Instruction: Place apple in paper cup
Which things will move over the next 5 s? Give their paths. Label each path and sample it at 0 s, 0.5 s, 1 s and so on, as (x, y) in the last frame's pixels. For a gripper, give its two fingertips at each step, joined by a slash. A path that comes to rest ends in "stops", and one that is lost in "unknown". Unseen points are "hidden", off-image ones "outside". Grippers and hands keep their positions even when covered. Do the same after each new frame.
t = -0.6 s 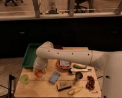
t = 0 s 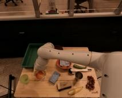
red-yellow apple: (40, 75) (40, 73) (39, 71) (38, 70) (39, 73) (41, 74) stops
robot's right gripper: (38, 76)/(37, 76) (38, 73)/(37, 73) (39, 72)/(35, 72) (43, 72)/(30, 72) (44, 71)/(29, 72) (44, 71)/(29, 72) (44, 71)/(29, 71) (44, 70)/(29, 71) (45, 69)/(30, 70) stops

